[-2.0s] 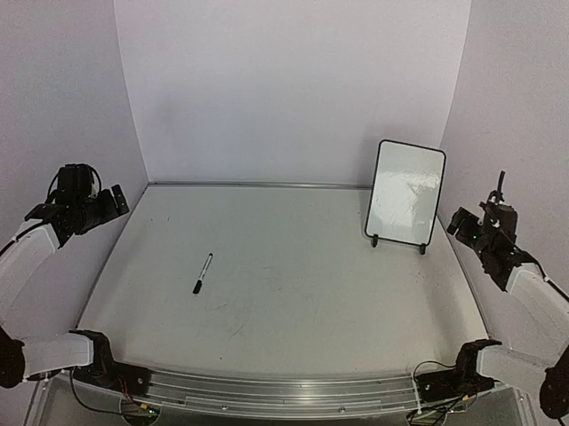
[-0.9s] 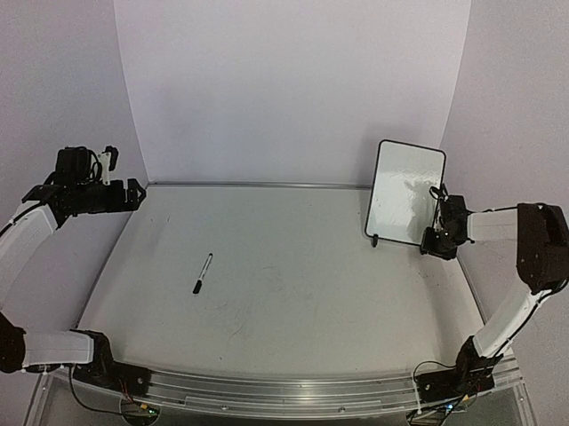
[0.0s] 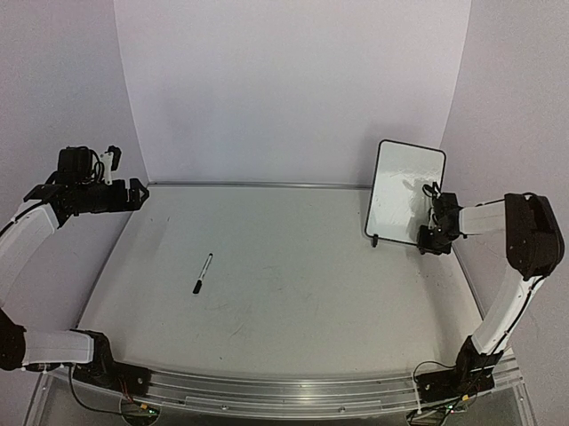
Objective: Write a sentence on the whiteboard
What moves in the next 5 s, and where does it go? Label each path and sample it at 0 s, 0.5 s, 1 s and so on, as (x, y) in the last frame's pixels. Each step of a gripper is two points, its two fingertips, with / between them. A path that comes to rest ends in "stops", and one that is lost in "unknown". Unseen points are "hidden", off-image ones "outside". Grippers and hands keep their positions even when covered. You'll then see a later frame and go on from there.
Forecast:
whiteboard on stand: (405, 193) (405, 193) (399, 194) (379, 196) (355, 196) (337, 201) (315, 214) (301, 223) (294, 231) stops
left gripper: (148, 196)/(148, 191) (148, 196)/(148, 191) (147, 196)/(148, 191) (147, 196)/(148, 191) (147, 196)/(148, 191) (147, 196)/(148, 191) (147, 197)/(148, 192) (147, 198)/(148, 192) (148, 199)/(148, 193) (181, 250)/(181, 244) (194, 285)/(193, 278)
right gripper: (419, 248)/(421, 242) (419, 248)/(421, 244) (412, 249)/(414, 245) (394, 253)/(395, 247) (376, 254)/(378, 249) (360, 261)/(362, 256) (340, 277)/(341, 271) (327, 290)/(328, 283) (323, 297)/(324, 289) (335, 293)/(336, 284) (354, 282)/(353, 273)

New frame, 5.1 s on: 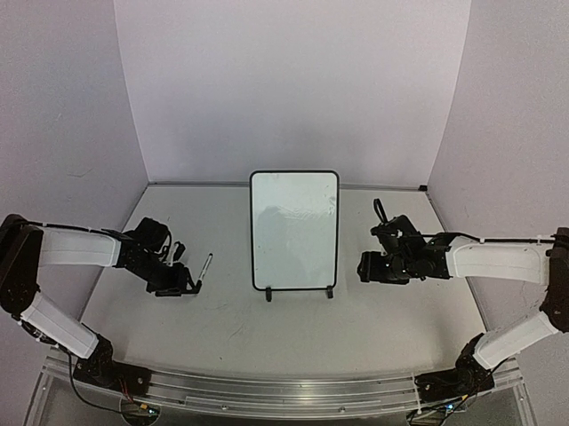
white marker pen: (205, 268) (205, 268) (204, 269) (204, 266) (237, 263) (277, 290) (287, 306) (290, 304) (288, 298) (290, 292) (291, 293)
black marker cap: (197, 287) (197, 287) (196, 288) (195, 288) (219, 288) (250, 311) (259, 322) (261, 326) (261, 318) (261, 310) (262, 313)
left gripper: (196, 293)/(194, 286) (197, 292)/(197, 286) (197, 291)/(198, 286) (195, 290)/(196, 285) (221, 290)/(221, 284) (252, 313)/(251, 307) (262, 323)/(260, 317) (263, 328)/(262, 321) (266, 327)/(265, 317) (271, 320)/(271, 313) (267, 322)/(267, 315)
right gripper: (360, 279)/(358, 270) (360, 279)/(358, 270) (361, 277)/(359, 269) (355, 263)/(354, 257) (318, 250)/(318, 244) (292, 283)/(289, 277) (285, 307)/(277, 301) (279, 312)/(276, 307) (279, 306)/(276, 300) stops

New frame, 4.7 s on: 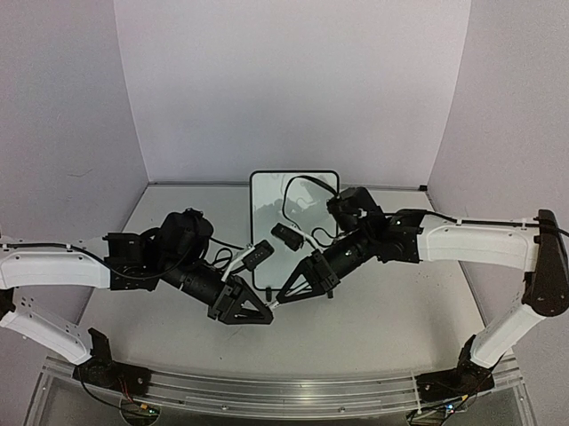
white marker pen: (290, 294) (292, 292) (312, 270) (332, 253) (341, 253) (343, 256) (348, 251) (337, 241) (316, 226) (293, 209) (283, 198)
black marker cap: (261, 312) (262, 313) (254, 314) (241, 321) (226, 336) (234, 339) (241, 340) stops
left gripper: (269, 321)/(269, 314) (265, 323)/(265, 316) (257, 324)/(257, 316) (244, 329)/(243, 322) (228, 340)/(228, 334) (234, 345)/(237, 337) (233, 318)/(234, 312) (236, 274)/(237, 269) (246, 224)/(246, 218) (250, 208)/(250, 203) (251, 207)/(251, 201)
right gripper: (279, 303)/(276, 297) (282, 302)/(279, 296) (308, 275)/(306, 270) (331, 255)/(330, 249) (339, 256)/(338, 250) (340, 258)/(340, 253) (344, 253)/(344, 248) (333, 242)/(333, 237) (311, 228)/(311, 222) (288, 210)/(288, 205) (277, 200)/(278, 195)

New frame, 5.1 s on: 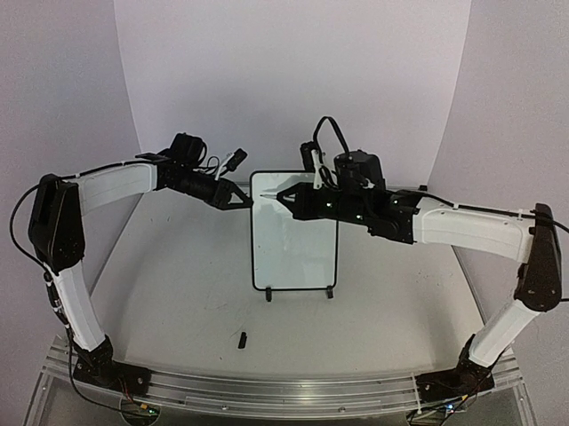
white marker pen: (282, 197) (283, 194) (278, 189) (275, 185) (276, 185) (279, 187) (282, 188) (284, 190) (287, 195) (289, 194) (293, 184)
right gripper: (276, 199)/(277, 193) (277, 195)/(278, 190) (273, 190)/(274, 185) (269, 185)/(271, 181) (270, 186)/(272, 182) (274, 188)/(275, 183) (277, 189)/(279, 185) (280, 191)/(282, 187) (282, 196)/(284, 191) (284, 196)/(286, 191) (287, 185)/(289, 180)

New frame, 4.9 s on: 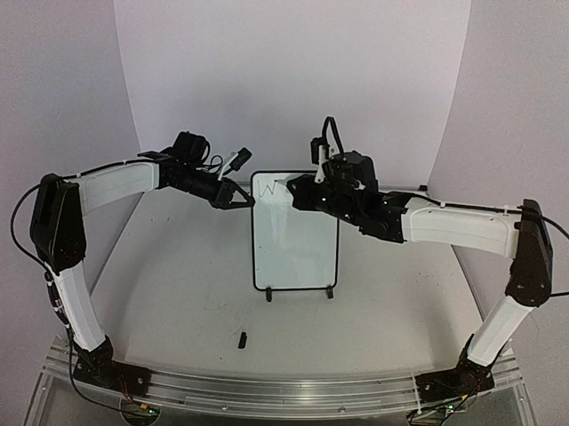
white marker pen: (292, 185) (297, 181) (300, 184) (301, 193) (301, 195) (300, 192) (297, 195) (300, 199) (302, 195) stops
right gripper: (286, 186)/(288, 181) (290, 182)/(292, 176) (294, 185)/(295, 179) (296, 194)/(297, 189) (296, 196)/(297, 191) (294, 194)/(295, 188) (291, 197)/(292, 191) (294, 200)/(295, 195) (297, 197)/(297, 191) stops

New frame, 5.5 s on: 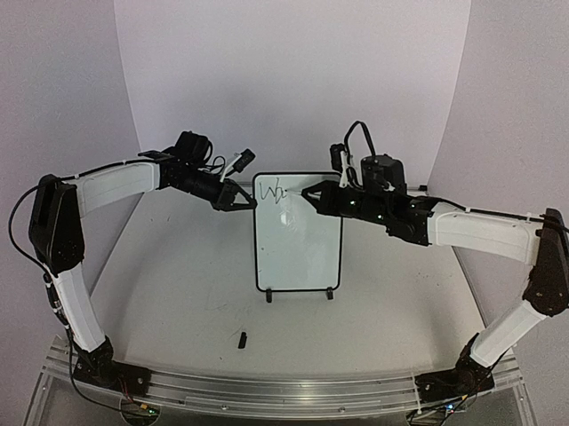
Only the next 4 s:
white marker pen: (307, 194) (306, 190) (311, 190) (313, 192) (314, 195) (316, 197) (318, 195) stops
right gripper: (301, 195)/(302, 190) (301, 192)/(302, 186) (305, 192)/(307, 186) (308, 194)/(310, 188) (309, 196)/(311, 191) (310, 199)/(312, 193) (313, 196)/(314, 191) stops

